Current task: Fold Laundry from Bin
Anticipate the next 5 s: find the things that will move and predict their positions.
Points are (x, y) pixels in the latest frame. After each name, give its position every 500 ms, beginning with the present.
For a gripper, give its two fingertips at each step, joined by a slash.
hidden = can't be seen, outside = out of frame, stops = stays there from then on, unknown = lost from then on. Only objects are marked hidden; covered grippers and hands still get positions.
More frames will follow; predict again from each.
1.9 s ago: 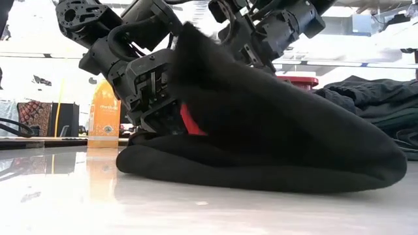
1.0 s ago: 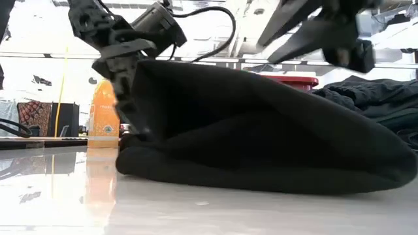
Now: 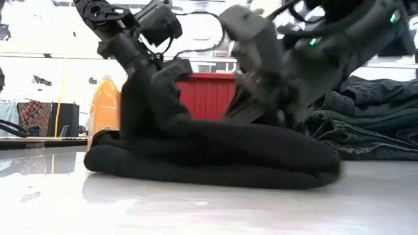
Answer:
black folded garment: (207, 150) (209, 151) (211, 152) (211, 152) (207, 151) (201, 150) (184, 148) (181, 147) (163, 145) (263, 89) (332, 57)
left gripper: (188, 125)/(175, 129) (164, 138)/(151, 139) (140, 151)/(127, 149) (123, 147)/(112, 146) (140, 78)/(133, 91) (128, 84)/(123, 102) (138, 95)/(118, 124) (141, 101)/(122, 127) (137, 119)/(124, 137) (149, 119)/(138, 137) (158, 117)/(149, 134)
right gripper: (219, 124)/(229, 131) (227, 126)/(237, 132) (236, 129)/(245, 134) (245, 122)/(255, 128) (258, 82)/(270, 90) (275, 117)/(310, 142) (268, 137)/(309, 162) (259, 125)/(291, 149) (242, 114)/(254, 126) (265, 41)/(273, 49) (310, 27)/(318, 32)

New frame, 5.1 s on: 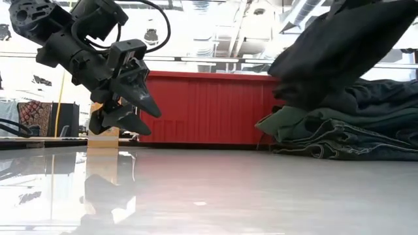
black folded garment: (342, 52) (354, 69) (359, 78) (359, 85) (307, 74) (259, 61) (236, 55) (227, 52) (227, 52) (227, 53) (221, 54)
navy folded sweatpants: (361, 99) (361, 101) (361, 103) (361, 109) (306, 103) (255, 96) (231, 92) (222, 91) (222, 91) (222, 91) (218, 92)
dark green folded garment: (351, 121) (351, 123) (351, 122) (351, 126) (301, 121) (253, 117) (228, 115) (218, 115) (218, 115) (218, 116) (213, 119)
blue denim jeans: (358, 142) (358, 142) (358, 142) (358, 143) (311, 142) (267, 141) (244, 140) (235, 140) (235, 140) (234, 141) (228, 141)
left gripper: (160, 116)/(150, 134) (162, 117)/(151, 134) (162, 117)/(152, 134) (161, 116)/(150, 134) (157, 102)/(148, 125) (147, 87)/(139, 111) (126, 74)/(117, 96) (120, 76)/(112, 101) (124, 89)/(118, 120) (132, 101)/(126, 137) (155, 106)/(136, 145)
right gripper: (320, 27)/(328, 33) (337, 52)/(344, 54) (347, 72)/(356, 72) (344, 93)/(354, 94) (319, 90)/(328, 93) (299, 76)/(310, 82) (293, 54)/(311, 66) (292, 56)/(313, 72) (295, 74)/(315, 93) (295, 92)/(313, 115) (279, 108)/(291, 135)

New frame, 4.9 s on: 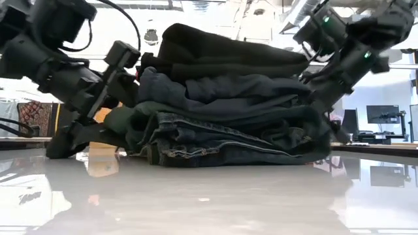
black folded garment: (224, 55) (210, 48) hidden hidden hidden hidden hidden (208, 28) (227, 55) (238, 72) hidden
navy folded sweatpants: (221, 92) (209, 89) hidden hidden hidden hidden hidden (199, 40) hidden hidden hidden
dark green folded garment: (216, 119) (201, 118) (201, 81) (200, 43) (199, 5) hidden (209, 12) (196, 54) hidden hidden hidden
blue denim jeans: (232, 142) (212, 140) (211, 106) (210, 72) (209, 38) (205, 24) (208, 31) (197, 69) hidden hidden hidden
left gripper: (155, 106)/(137, 145) (153, 108)/(134, 146) (161, 72)/(145, 101) (169, 36)/(156, 57) (176, 0)/(167, 12) outside (190, 11)/(185, 24) (191, 56)/(185, 68) (199, 79)/(193, 89) (204, 91)/(196, 100) (203, 89)/(192, 97)
right gripper: (284, 108)/(297, 136) (258, 111)/(268, 134) (254, 74)/(262, 92) (249, 37)/(257, 51) (245, 0)/(251, 10) outside (228, 11)/(231, 20) (213, 57)/(216, 66) (229, 75)/(234, 84) (240, 81)/(246, 91) (245, 68)/(249, 80)

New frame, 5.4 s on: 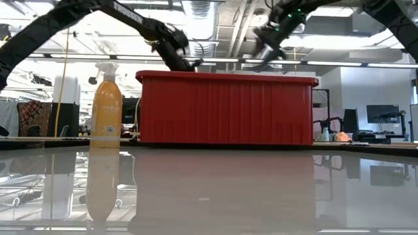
left gripper: (202, 86)/(189, 95) (195, 47)/(186, 53) (187, 8)/(183, 12) (171, 0)/(169, 3) (154, 1)/(154, 11) (140, 24)/(140, 36) (127, 56)/(128, 67) (117, 71)/(118, 81) (113, 71)/(115, 82) stops
right gripper: (250, 57)/(251, 70) (242, 60)/(246, 71) (235, 62)/(241, 71) (241, 13)/(246, 17) (271, 18)/(272, 21) (301, 52)/(302, 55) (318, 74)/(320, 76) (327, 80)/(328, 83) (330, 82)/(331, 85) stops

